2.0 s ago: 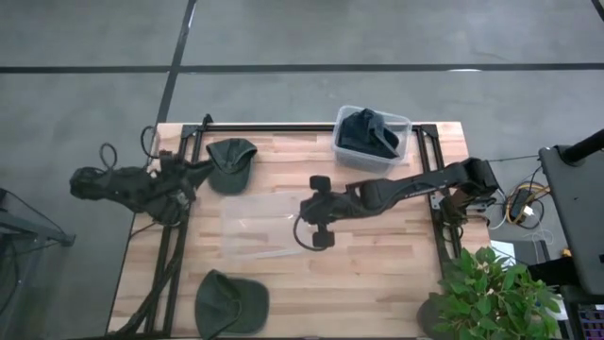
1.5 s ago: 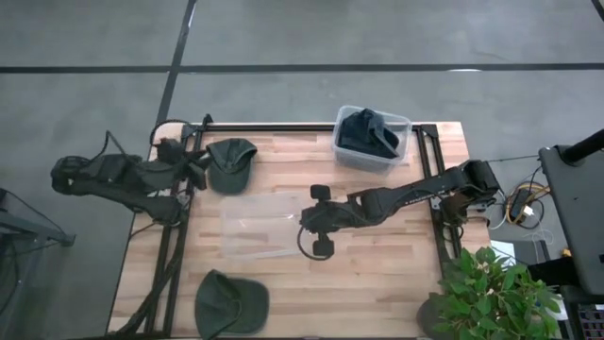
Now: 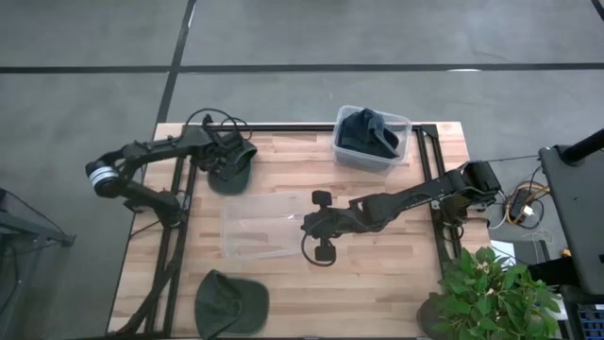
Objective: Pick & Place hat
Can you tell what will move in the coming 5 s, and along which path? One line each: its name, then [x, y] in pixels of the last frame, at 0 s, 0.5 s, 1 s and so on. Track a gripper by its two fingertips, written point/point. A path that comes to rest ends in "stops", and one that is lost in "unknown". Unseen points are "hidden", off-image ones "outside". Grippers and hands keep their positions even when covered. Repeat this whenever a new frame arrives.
dark green cap: [230, 165] [231, 168] [233, 171] [231, 167] [225, 157] [226, 143] [237, 139] [249, 170] [257, 207] [264, 227] [265, 220]
robot's left gripper: [207, 162]/[214, 167] [210, 166]/[217, 172] [214, 165]/[214, 165] [214, 153]/[214, 153] [210, 145]/[210, 145] [205, 136]/[205, 136] [208, 127]/[208, 127] [220, 157]/[220, 157] [235, 190]/[235, 190] [253, 208]/[253, 208] [255, 199]/[255, 199]
robot's right gripper: [302, 229]/[302, 229] [302, 230]/[302, 230] [302, 230]/[302, 230] [303, 230]/[303, 230] [299, 230]/[299, 230] [298, 210]/[298, 210] [319, 183]/[319, 183] stops

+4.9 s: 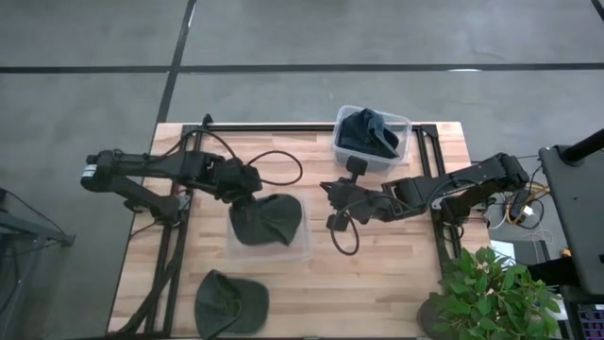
dark green cap: [230, 304] [230, 304] [230, 304] [230, 304] [230, 304] [230, 304] [230, 304] [230, 304] [232, 310] [243, 315] [262, 297]
robot's left gripper: [255, 198]/[255, 198] [255, 207]/[255, 207] [254, 202]/[254, 203] [256, 196]/[257, 203] [255, 199]/[256, 206] [255, 198]/[256, 205] [255, 198]/[256, 205] [255, 198]/[256, 205] [255, 198]/[256, 205] [255, 198]/[256, 205] [265, 209]/[266, 215]
robot's right gripper: [321, 184]/[321, 184] [321, 184]/[321, 184] [321, 185]/[321, 185] [321, 189]/[321, 189] [313, 246]/[313, 246] [289, 291]/[287, 280] [270, 300]/[271, 287] [262, 297]/[264, 286] [262, 292]/[262, 292] [272, 296]/[272, 295] [306, 279]/[306, 279]

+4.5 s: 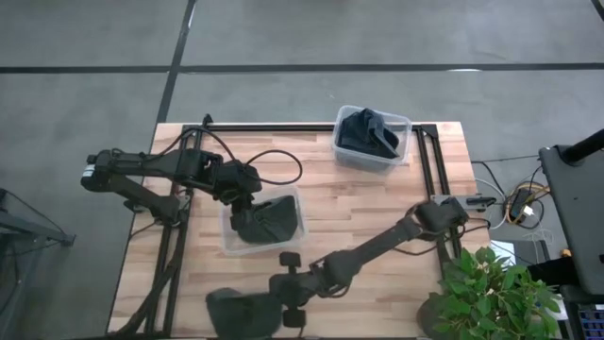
dark green cap: [243, 315] [262, 297] [281, 278] [300, 260] [298, 248] [302, 251] [299, 230] [297, 195] [294, 164] [291, 132] [305, 139]
robot's left gripper: [255, 198]/[256, 205] [265, 209]/[266, 215] [279, 211]/[278, 218] [291, 209]/[290, 216] [297, 215]/[297, 220] [298, 218]/[298, 219] [290, 199]/[290, 199] [265, 147]/[265, 147] [248, 115]/[248, 115] [255, 120]/[255, 120] [260, 130]/[262, 134]
robot's right gripper: [272, 296]/[272, 295] [306, 279]/[306, 279] [330, 253]/[330, 252] [327, 234]/[327, 234] [325, 223]/[325, 223] [328, 226]/[328, 226] [325, 215]/[326, 210] [327, 172]/[330, 159] [327, 150]/[331, 136] [322, 142]/[324, 137] [335, 145]/[335, 145]

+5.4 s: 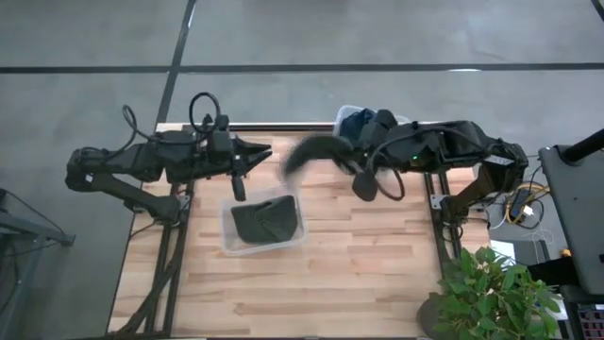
dark green cap: [319, 153] [309, 200] [310, 214] [310, 216] [293, 196] [254, 181] [263, 199] [268, 211] [267, 216] [264, 217] [262, 218]
robot's left gripper: [263, 140]/[264, 144] [270, 154]/[272, 163] [291, 178]/[293, 189] [299, 186]/[301, 191] [280, 168]/[280, 169] [230, 165]/[230, 165] [241, 183]/[241, 183] [253, 198]/[253, 198] [240, 201]/[243, 204] [231, 203]/[240, 211] [233, 180]/[243, 189]
robot's right gripper: [341, 154]/[341, 154] [336, 188]/[336, 188] [334, 200]/[334, 200] [334, 202]/[334, 201] [332, 191]/[333, 185] [343, 162]/[348, 150] [343, 163]/[348, 151] [342, 166]/[347, 154] [342, 168]/[346, 156] stops

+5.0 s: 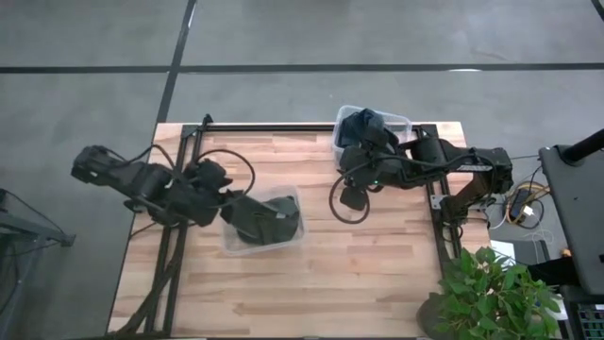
robot's left gripper: [233, 180]/[243, 189] [251, 188]/[260, 197] [251, 198]/[260, 207] [247, 174]/[254, 182] [242, 178]/[242, 178] [238, 200]/[238, 200] [234, 209]/[234, 209] [229, 215]/[229, 215] stops
robot's right gripper: [339, 170]/[343, 158] [337, 172]/[342, 160] [337, 174]/[342, 163] [340, 175]/[342, 169] [346, 207]/[346, 207] [372, 219]/[372, 219] [381, 227]/[381, 227] [379, 232]/[379, 232] [379, 235]/[379, 235] [377, 227]/[377, 227] [377, 227]/[377, 227]

